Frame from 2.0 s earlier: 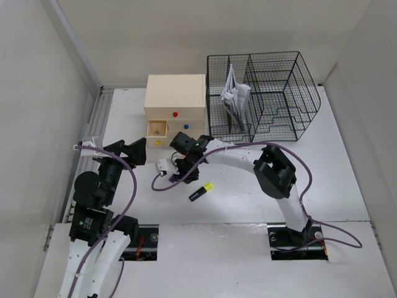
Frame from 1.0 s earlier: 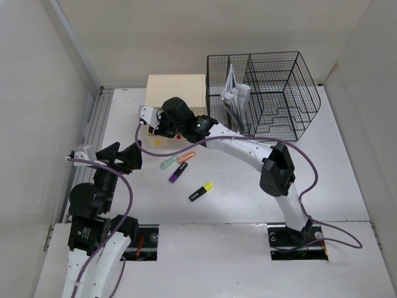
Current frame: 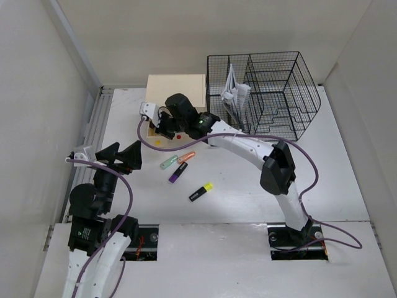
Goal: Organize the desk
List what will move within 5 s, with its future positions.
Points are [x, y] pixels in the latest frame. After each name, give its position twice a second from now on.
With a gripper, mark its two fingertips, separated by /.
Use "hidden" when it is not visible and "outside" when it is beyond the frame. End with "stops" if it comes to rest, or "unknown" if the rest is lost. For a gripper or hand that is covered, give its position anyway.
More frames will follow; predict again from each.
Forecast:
robot's left gripper: [118, 142]/[139, 140] [118, 142]/[139, 140] [117, 142]/[138, 139] [117, 142]/[137, 139] [119, 143]/[138, 141] [128, 145]/[142, 144] [157, 151]/[158, 150] [174, 142]/[179, 134] [184, 130]/[187, 123] stops
robot's right gripper: [154, 131]/[154, 131] [159, 148]/[159, 148] [158, 135]/[158, 135] [163, 120]/[163, 120] [163, 125]/[163, 125] [162, 130]/[162, 130] [205, 110]/[218, 91] [224, 105]/[230, 95] [225, 109]/[230, 99] stops

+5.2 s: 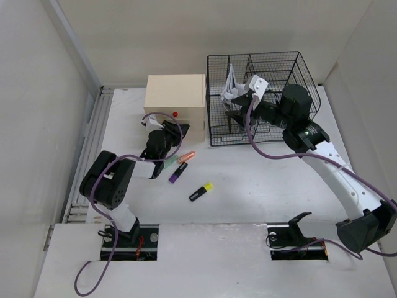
robot's left gripper: [184, 127]/[187, 124] [185, 127]/[187, 125] [184, 138]/[186, 136] [179, 149]/[189, 140] [178, 140]/[179, 140] [154, 132]/[167, 131] [140, 146]/[160, 146] [145, 149]/[165, 150] [154, 151]/[173, 153] [170, 156]/[183, 157] [164, 160]/[177, 158]
robot's right gripper: [225, 111]/[230, 101] [225, 112]/[230, 102] [224, 113]/[229, 103] [221, 121]/[227, 104] [211, 161]/[208, 151] [201, 190]/[196, 181] [202, 197]/[197, 190] [199, 184]/[197, 180] [201, 142]/[201, 137] [193, 121]/[194, 115] [188, 129]/[188, 119]

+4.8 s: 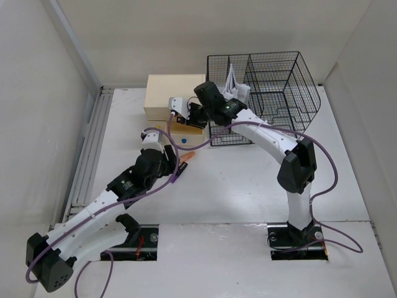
purple and black highlighter: [178, 173] [178, 173] hidden hidden hidden [186, 125] [186, 123] [181, 116] [182, 119] [181, 114] [182, 113]
robot's left gripper: [165, 160]/[178, 159] [167, 161]/[180, 159] [173, 172]/[184, 172] [177, 173]/[184, 174] [184, 162]/[190, 162] [184, 130]/[190, 129] [182, 127]/[188, 127] [181, 123]/[187, 123] [180, 123]/[185, 123] [178, 115]/[184, 115] [181, 116]/[186, 115]
robot's right gripper: [188, 124]/[188, 119] [189, 129]/[191, 117] [218, 104]/[222, 89] [225, 112]/[227, 97] [230, 111]/[233, 96] [233, 114]/[235, 99] stops

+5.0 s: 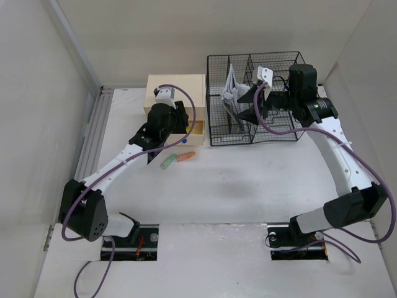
purple and black highlighter: [182, 114] [180, 120] [175, 131] [176, 130] hidden hidden hidden hidden hidden hidden hidden
robot's left gripper: [181, 116]/[186, 115] [180, 116]/[188, 115] [169, 110]/[170, 110] [137, 124]/[159, 124] [141, 135]/[160, 134] [150, 149]/[157, 147] [163, 153]/[166, 148] [170, 144]/[173, 139] [175, 139]/[178, 135] [176, 139]/[179, 135] [179, 137]/[180, 135]
robot's right gripper: [235, 115]/[237, 102] [236, 115]/[238, 101] [230, 117]/[230, 117] [192, 144]/[192, 143] [188, 133]/[188, 133] [189, 124]/[189, 124] [196, 114]/[197, 112] [222, 105]/[222, 103] [226, 107]/[227, 106] stops

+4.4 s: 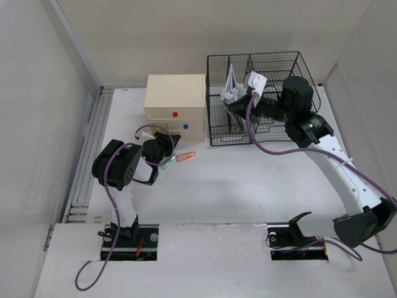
wide drawer with red knob: [178, 137] [177, 140] [177, 143] stops
robot's left gripper: [176, 139]/[179, 135] [179, 137]/[180, 135] [177, 150]/[179, 148] [178, 160]/[179, 157] [180, 156]/[181, 154] [179, 156]/[181, 154] [171, 151]/[177, 143] [173, 147]/[173, 146] [139, 126]/[158, 126] [136, 145]/[143, 146] [135, 145]/[144, 145]
robot's right gripper: [227, 107]/[228, 106] [227, 108]/[227, 107] [226, 109]/[227, 107] [226, 110]/[226, 108] [227, 109]/[227, 108] [226, 110]/[227, 109] [225, 111]/[225, 110] [222, 115]/[223, 112] [197, 164]/[194, 145] [191, 173]/[191, 167] [187, 172]/[187, 161]

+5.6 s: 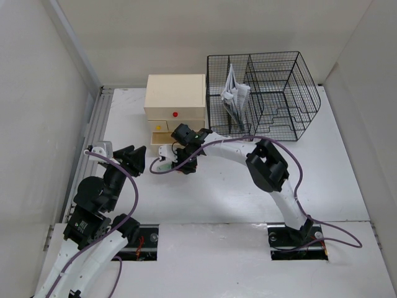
robot's right gripper: [186, 174]/[185, 167] [188, 176]/[188, 172] [185, 147]/[186, 142] [192, 136]/[194, 131] [186, 144]/[189, 136] [166, 163]/[165, 154] [167, 168]/[165, 159] [166, 171]/[165, 162] [167, 176]/[167, 174] [174, 168]/[174, 164] [178, 139]/[179, 135]

